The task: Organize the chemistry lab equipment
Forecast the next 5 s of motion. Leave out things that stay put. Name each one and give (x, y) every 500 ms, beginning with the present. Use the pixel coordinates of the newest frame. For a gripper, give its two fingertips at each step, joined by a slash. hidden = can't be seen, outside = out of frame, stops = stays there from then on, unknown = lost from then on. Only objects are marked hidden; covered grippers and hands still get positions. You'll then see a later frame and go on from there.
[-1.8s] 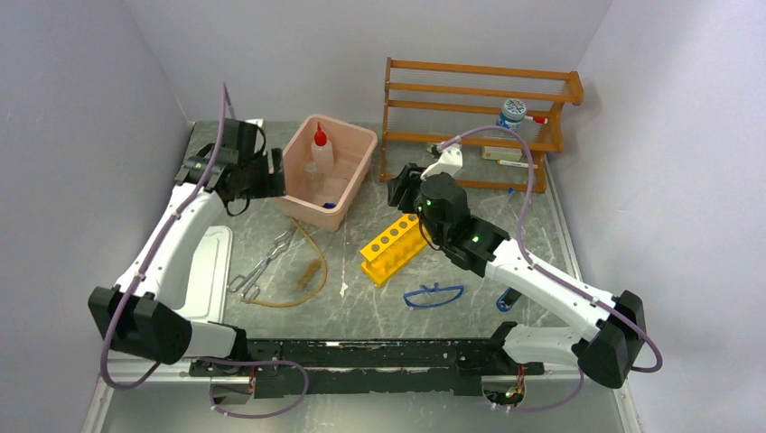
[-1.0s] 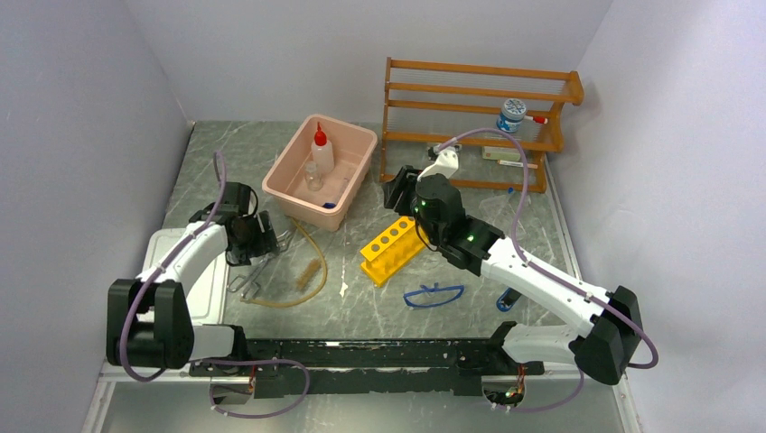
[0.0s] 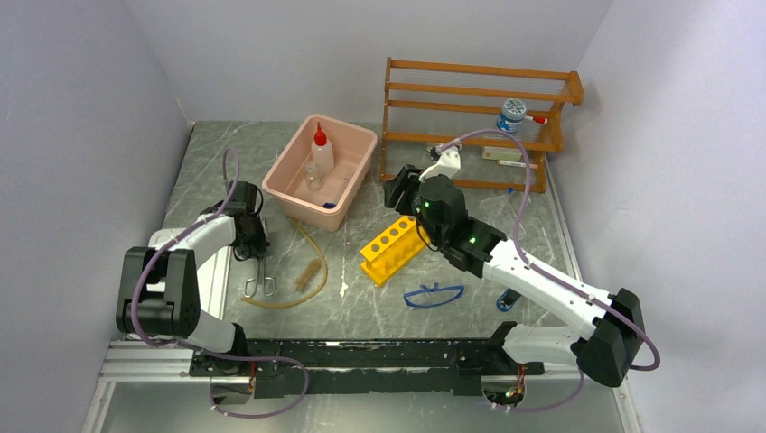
metal crucible tongs: (260, 262) (260, 259) (260, 256) (251, 219) (264, 189) (310, 168) (330, 169) (332, 173) (336, 183) stops
robot's left gripper: (259, 256)/(262, 255) (260, 253)/(263, 252) (257, 246)/(257, 245) (240, 215)/(241, 215) (264, 176)/(265, 176) (312, 149)/(312, 149) (337, 167)/(337, 167) (334, 175)/(334, 175) (339, 187)/(341, 187) (334, 173)/(346, 176) (300, 185)/(330, 189)
robot's right gripper: (385, 181)/(404, 184) (388, 181)/(406, 183) (386, 179)/(405, 181) (377, 181)/(397, 181) (367, 187)/(386, 187) (380, 183)/(399, 186) (394, 177)/(414, 181) (394, 178)/(413, 182) (393, 179)/(413, 183) (395, 179)/(415, 183) (399, 183)/(419, 187)

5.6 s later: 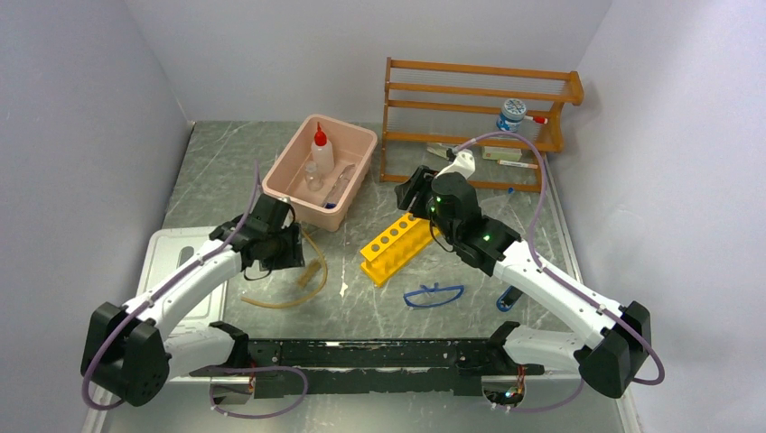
brown test tube brush: (310, 273) (304, 276) (297, 280) (294, 280) (291, 275) (283, 264) (287, 221) (326, 174) (330, 183) (333, 187) (328, 189)
robot's left gripper: (283, 266)/(304, 263) (300, 265)/(320, 263) (295, 267)/(302, 266) (286, 266)/(300, 264) (295, 261)/(295, 261) (278, 247)/(278, 247) (285, 193)/(285, 193) (339, 149)/(339, 149) (343, 172)/(343, 172) (347, 180)/(350, 181) (343, 177)/(351, 179)
robot's right gripper: (398, 187)/(417, 192) (400, 190)/(419, 195) (401, 191)/(420, 196) (398, 193)/(417, 197) (402, 191)/(421, 196) (406, 187)/(425, 192) (408, 182)/(429, 187) (431, 160)/(453, 167) (441, 157)/(463, 165) stops

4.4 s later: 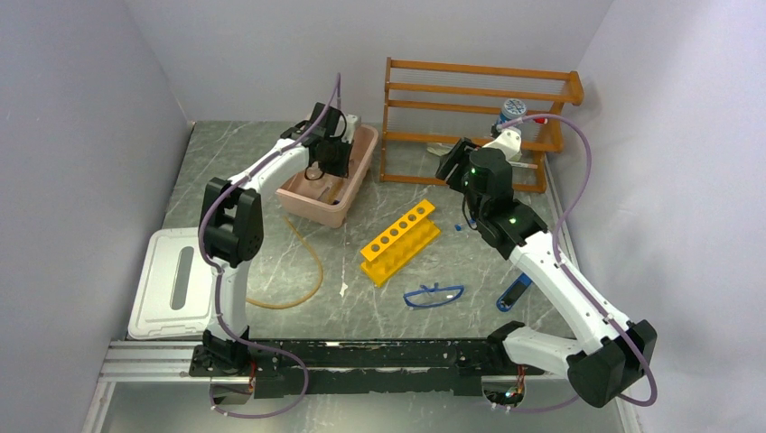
blue safety glasses: (433, 295) (433, 295) (433, 295) (433, 295) (433, 295) (433, 295) (433, 295) (434, 298) (434, 296) (428, 244) (354, 156)
robot's left gripper: (349, 176)/(349, 177) (345, 180)/(351, 182) (317, 151)/(340, 155) (334, 214)/(354, 223) (418, 258)/(428, 278) (433, 272)/(440, 290) (433, 288)/(438, 301) (435, 293)/(437, 298) (437, 291)/(437, 291) (426, 237)/(426, 237) (349, 142)/(350, 142)
robot's right gripper: (444, 157)/(465, 165) (440, 157)/(461, 166) (434, 164)/(455, 172) (433, 182)/(454, 191) (463, 216)/(480, 230) (476, 230)/(489, 248) (475, 231)/(488, 249) (476, 230)/(489, 248) (476, 231)/(489, 248) (478, 222)/(491, 239) (475, 223)/(487, 240)

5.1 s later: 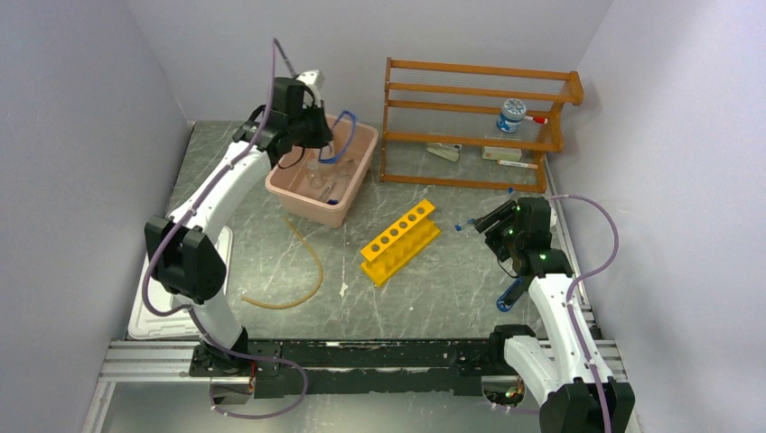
blue safety glasses: (337, 138) (340, 156) (346, 166) (343, 170) stops
amber rubber tubing: (299, 273) (299, 273) (299, 273) (299, 273) (299, 273) (299, 273) (299, 273) (299, 273) (299, 273) (300, 272) (306, 257)
robot's left gripper: (335, 138)/(335, 138) (333, 159)/(333, 159) (342, 168)/(342, 168) (345, 166)/(354, 168) (333, 151)/(353, 154) (312, 178)/(337, 182) (304, 264)/(323, 267) (308, 283)/(322, 285) (311, 283)/(319, 285) (323, 282)/(323, 282) (328, 244)/(328, 244)
robot's right gripper: (475, 222)/(487, 239) (473, 220)/(486, 236) (472, 220)/(485, 236) (473, 219)/(486, 235) (478, 211)/(492, 227) (478, 205)/(494, 220) (476, 214)/(490, 228) stops

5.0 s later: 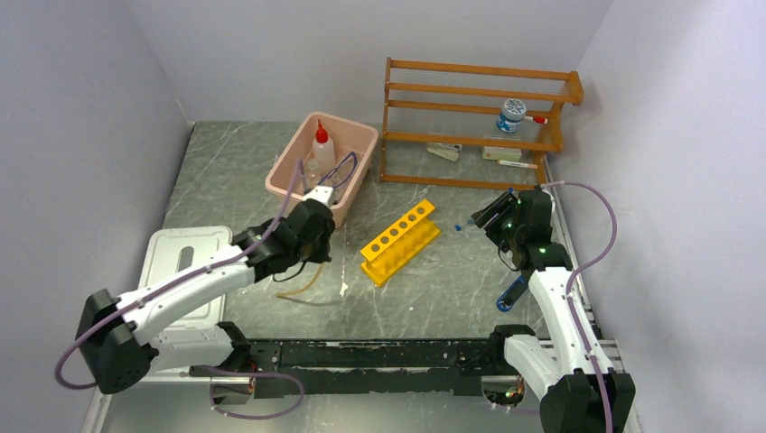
amber rubber tubing: (306, 262) (303, 201) (320, 167) (332, 159) (337, 162) (337, 166) stops
robot's left gripper: (328, 247)/(329, 247) (306, 170)/(306, 170) (334, 136)/(334, 136) (347, 137)/(347, 137) (350, 141)/(350, 141) (347, 166)/(348, 166) (336, 181)/(336, 181) (330, 193)/(331, 193) (329, 192)/(329, 192) (326, 179)/(338, 182) (324, 154)/(346, 161)
robot's right gripper: (474, 216)/(488, 230) (474, 215)/(488, 229) (474, 215)/(488, 229) (475, 211)/(489, 225) (475, 210)/(489, 224) (475, 210)/(489, 224) (476, 209)/(490, 223) (478, 209)/(491, 223) (478, 210)/(491, 224) (477, 211)/(491, 225) (482, 203)/(498, 217)

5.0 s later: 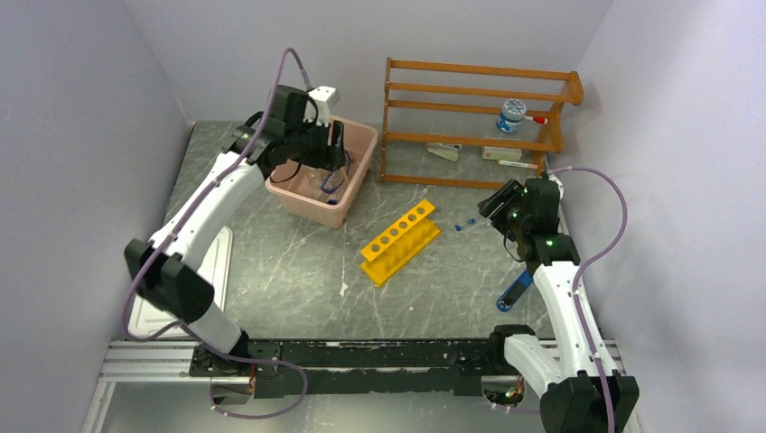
blue-capped clear test tube: (469, 231) (469, 231) (469, 231) (469, 231) (469, 231) hidden hidden (448, 193) (416, 197) (402, 199) (400, 199)
robot's left gripper: (324, 156)/(346, 161) (328, 184)/(345, 191) (350, 217)/(367, 227) (384, 199)/(396, 206) (395, 194)/(408, 202) (396, 193)/(409, 202) (396, 192)/(409, 200) (393, 192)/(413, 202) (390, 176)/(411, 176) (395, 192)/(404, 189) (400, 187)/(401, 187)
robot's right gripper: (481, 204)/(496, 217) (477, 212)/(494, 222) (463, 215)/(483, 222) (451, 213)/(468, 219) (449, 226)/(463, 229) (448, 229)/(460, 230) (447, 228)/(452, 228) (449, 212)/(453, 212) (412, 207)/(416, 206) (401, 209)/(404, 208) (396, 210)/(404, 205)

